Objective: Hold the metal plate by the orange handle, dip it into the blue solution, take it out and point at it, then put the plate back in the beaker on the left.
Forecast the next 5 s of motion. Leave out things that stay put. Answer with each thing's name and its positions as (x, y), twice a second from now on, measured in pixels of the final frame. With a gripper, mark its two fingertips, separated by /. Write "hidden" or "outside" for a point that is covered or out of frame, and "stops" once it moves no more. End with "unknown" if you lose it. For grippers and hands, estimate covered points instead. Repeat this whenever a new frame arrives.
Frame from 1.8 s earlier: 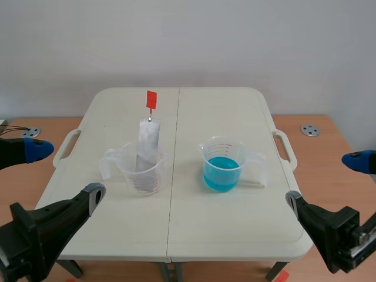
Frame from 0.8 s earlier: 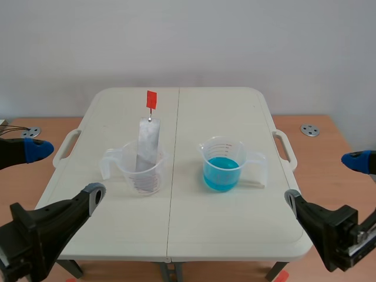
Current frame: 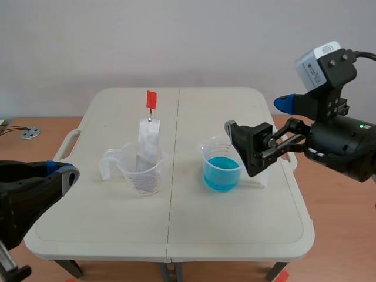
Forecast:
metal plate with orange handle: (147, 149) (147, 149) (147, 149) (147, 149) (147, 149) (147, 149) (147, 149) (147, 149) (146, 149) (141, 145) (135, 140)
robot's left gripper: (72, 173)/(72, 173) (16, 252)/(16, 252) outside outside outside outside outside stops
robot's right gripper: (235, 125)/(281, 106) (196, 114)/(239, 99) (175, 100)/(215, 88) (150, 96)/(190, 86) (127, 98)/(168, 90) (134, 102)/(171, 95) (138, 100)/(162, 95) (137, 101)/(156, 96) (146, 99)/(147, 99) (124, 98)/(125, 98) (131, 94)/(132, 94)

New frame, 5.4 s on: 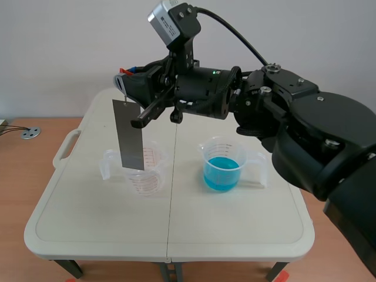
metal plate with orange handle: (129, 129) (134, 94) (191, 75) (228, 68) (233, 80) (232, 80) (232, 80) (232, 80) (232, 80) (233, 80) (230, 94)
robot's left gripper: outside outside outside (12, 224)/(12, 224) (60, 135)/(60, 135) (130, 126)/(130, 126) (191, 132)/(191, 132) (197, 128)/(197, 128) (197, 125)/(197, 125) (181, 130)/(181, 130) (107, 137)/(107, 137)
robot's right gripper: (122, 79)/(123, 78) (129, 31)/(130, 30) outside (243, 6)/(244, 5) (242, 16)/(243, 16) (242, 16)/(243, 16) (242, 16)/(243, 16) (242, 16)/(243, 16) (242, 16)/(243, 16) (242, 16)/(243, 16) (239, 30)/(240, 29)

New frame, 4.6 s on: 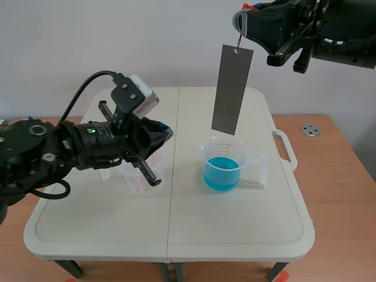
metal plate with orange handle: (233, 80) (229, 98) (229, 119) (232, 138) (233, 142) (233, 142) (233, 142) (233, 142) (233, 142) (233, 142) (229, 139)
robot's left gripper: (167, 133)/(167, 133) (94, 143)/(94, 143) (23, 203)/(23, 203) outside outside outside outside outside stops
robot's right gripper: (242, 17)/(243, 17) (237, 38)/(238, 38) (236, 70)/(237, 69) (237, 102)/(237, 101) (236, 104)/(237, 104) (236, 107)/(237, 107) (236, 107)/(237, 107) (236, 107)/(237, 107) (236, 107)/(237, 107) (236, 107)/(237, 107) (233, 106)/(234, 105)

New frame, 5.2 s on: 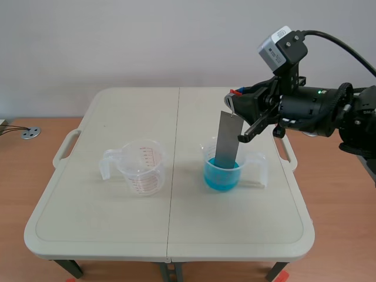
metal plate with orange handle: (227, 138) (227, 126) (234, 102) (225, 83) (232, 74) (232, 74) (232, 74) (232, 75) (233, 76) (233, 77) (228, 79)
robot's left gripper: outside outside outside outside (76, 128)/(76, 128) (137, 126)/(137, 126) (182, 121)/(182, 121) (190, 122)/(190, 122) (190, 122)/(190, 122) (154, 123)/(154, 123) (68, 144)/(68, 144)
robot's right gripper: (230, 98)/(231, 97) (231, 76)/(232, 76) (238, 47)/(238, 46) (234, 16)/(235, 15) (241, 7)/(242, 6) (241, 7)/(242, 6) (241, 7)/(242, 6) (241, 7)/(242, 6) (241, 9)/(242, 8) stops

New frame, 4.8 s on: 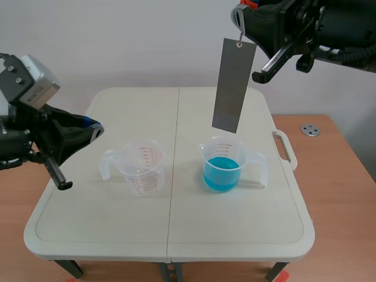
metal plate with orange handle: (233, 78) (219, 80) (183, 71) (146, 73) (127, 84) (125, 101) (129, 120) (140, 137) (146, 146) (150, 148) (152, 146)
robot's left gripper: (101, 128)/(101, 128) (24, 167)/(24, 167) outside outside outside outside outside outside outside outside outside
robot's right gripper: (241, 11)/(242, 11) (231, 10)/(232, 9) outside outside (116, 15)/(117, 14) (115, 46)/(116, 45) (119, 64)/(120, 64) (131, 90)/(131, 90) (139, 108)/(140, 108) (131, 120)/(152, 102) (125, 115)/(161, 89)

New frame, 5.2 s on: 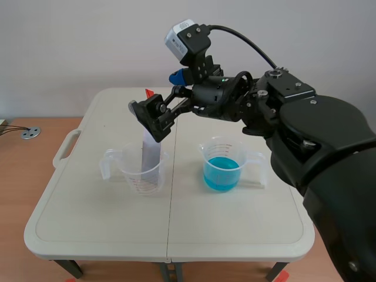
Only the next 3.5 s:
robot's left gripper: outside outside/(1, 195) (11, 117)/(56, 153) (69, 88)/(110, 130) (104, 94)/(146, 139) stops
robot's right gripper: (135, 103)/(172, 80) (165, 104)/(208, 79) (205, 146)/(250, 111) (230, 157)/(276, 123) stops

